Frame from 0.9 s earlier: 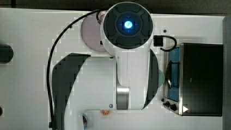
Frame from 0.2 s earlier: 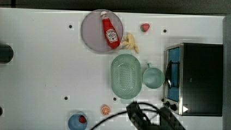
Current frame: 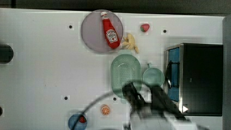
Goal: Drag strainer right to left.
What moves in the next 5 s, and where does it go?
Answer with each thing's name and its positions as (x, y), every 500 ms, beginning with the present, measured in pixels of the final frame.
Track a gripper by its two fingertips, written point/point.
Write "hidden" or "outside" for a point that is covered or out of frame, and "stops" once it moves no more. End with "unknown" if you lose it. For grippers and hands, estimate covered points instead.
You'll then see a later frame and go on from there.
green oval strainer: (126, 76) (126, 76) (126, 76) (126, 76) (122, 76) (111, 76) (96, 79) (85, 79) (73, 77) (65, 75) (58, 74)
gripper: (148, 112)/(131, 90) (126, 92)/(117, 77) (123, 83)/(119, 67) (120, 81)/(118, 67) (112, 85)/(111, 71) (103, 83)/(101, 69) (84, 87)/(83, 73) (72, 86)/(72, 71) (63, 84)/(63, 69) (53, 79)/(54, 65) (45, 79)/(46, 65)

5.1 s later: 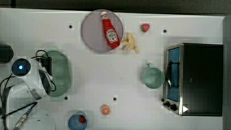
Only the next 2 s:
green oval strainer: (56, 73) (48, 77) (46, 78) stops
gripper: (44, 80)/(44, 65) (39, 86)/(39, 72) (48, 80)/(45, 65) (74, 60)/(63, 41) (162, 67)/(150, 43)

